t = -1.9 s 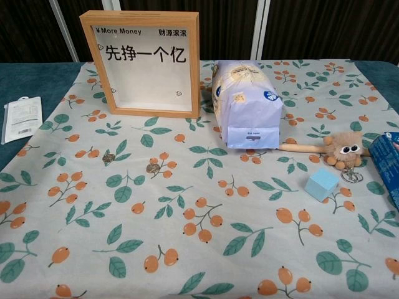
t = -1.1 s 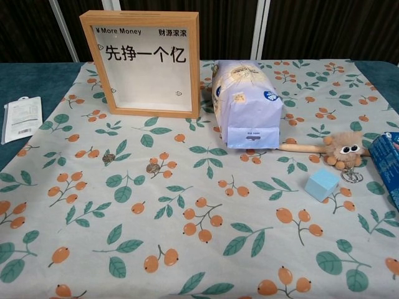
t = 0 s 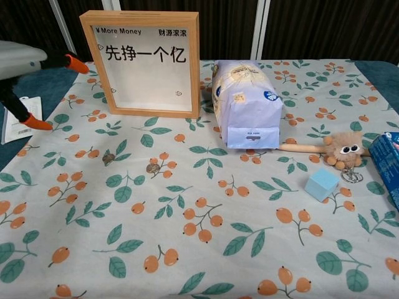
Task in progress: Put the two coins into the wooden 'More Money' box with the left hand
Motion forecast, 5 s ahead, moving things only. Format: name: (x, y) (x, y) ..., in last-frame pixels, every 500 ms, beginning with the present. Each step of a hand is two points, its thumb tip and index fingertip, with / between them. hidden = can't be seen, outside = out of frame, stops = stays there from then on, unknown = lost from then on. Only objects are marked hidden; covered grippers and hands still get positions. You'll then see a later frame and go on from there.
silver coin: (108, 158) (108, 158) (108, 158) (108, 158) (109, 158) (109, 157) (108, 157) (109, 155) (109, 153) (108, 151) (93, 129)
left robot hand: (51, 128)/(87, 71) (93, 144)/(126, 97) (100, 151)/(132, 110) (103, 161)/(134, 121) (105, 160)/(135, 121) (105, 161)/(135, 122) (106, 163)/(131, 132) (108, 160)/(118, 146) (109, 155)/(110, 150) (109, 154)/(109, 150) (96, 132)/(95, 127)

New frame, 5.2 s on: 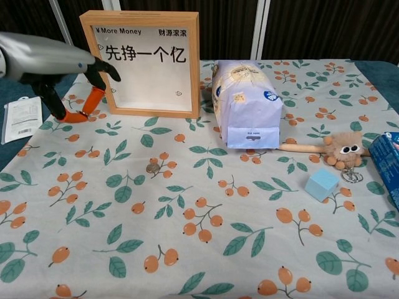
silver coin: (83, 115) (57, 24) hidden hidden hidden hidden (137, 2) (141, 3) (143, 3) stops
left robot hand: (86, 118)/(85, 113) (62, 32)/(60, 25) outside outside outside (130, 3)/(133, 0) (138, 5)/(139, 1) (143, 4)/(145, 1) (145, 4)/(147, 1) (144, 5)/(147, 2) (145, 8)/(148, 3)

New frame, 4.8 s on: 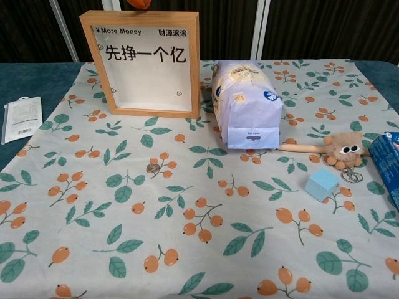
silver coin: (143, 4) (147, 5) (150, 4) (150, 5) (149, 7) (145, 9) (149, 47) (154, 105) stops
left robot hand: (144, 7)/(147, 2) (147, 9)/(150, 5) (148, 2)/(153, 4) (148, 3)/(153, 4) (146, 3)/(152, 6) (143, 1)/(152, 8) (138, 0)/(151, 7) (132, 0)/(150, 6) outside (116, 79)/(135, 61) (140, 143)/(165, 116)

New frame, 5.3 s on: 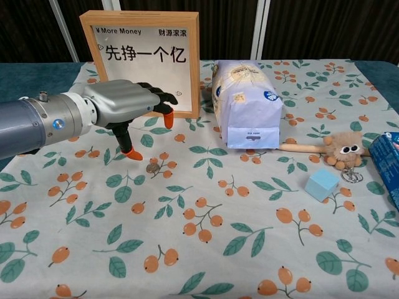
left robot hand: (142, 158)/(169, 128) (145, 158)/(174, 125) (153, 168)/(180, 136) (150, 169)/(177, 137) (151, 171)/(177, 141) (152, 170)/(177, 143) (152, 170)/(177, 142) (151, 170)/(177, 141) (151, 171)/(174, 143) (151, 171)/(166, 151) (150, 171)/(157, 158)

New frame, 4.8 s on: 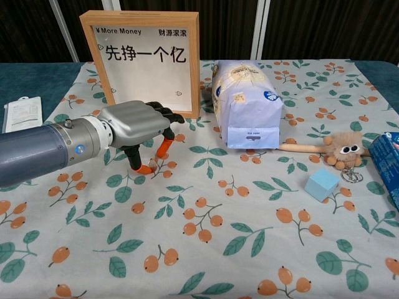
silver coin: (153, 166) (152, 166) (156, 164) (162, 157) (165, 146) (160, 68) hidden hidden hidden hidden (139, 5)
left robot hand: (151, 171)/(159, 156) (152, 170)/(157, 160) (156, 166)/(159, 162) (160, 158)/(164, 156) (163, 147)/(166, 145) (157, 69)/(162, 67) outside outside outside outside (135, 4)/(142, 2)

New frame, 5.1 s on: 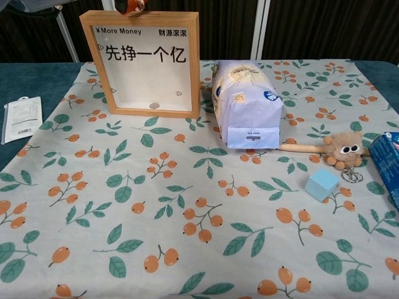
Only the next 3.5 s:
silver coin: (139, 5) (140, 6) (140, 7) (141, 8) (155, 64) (166, 104) stops

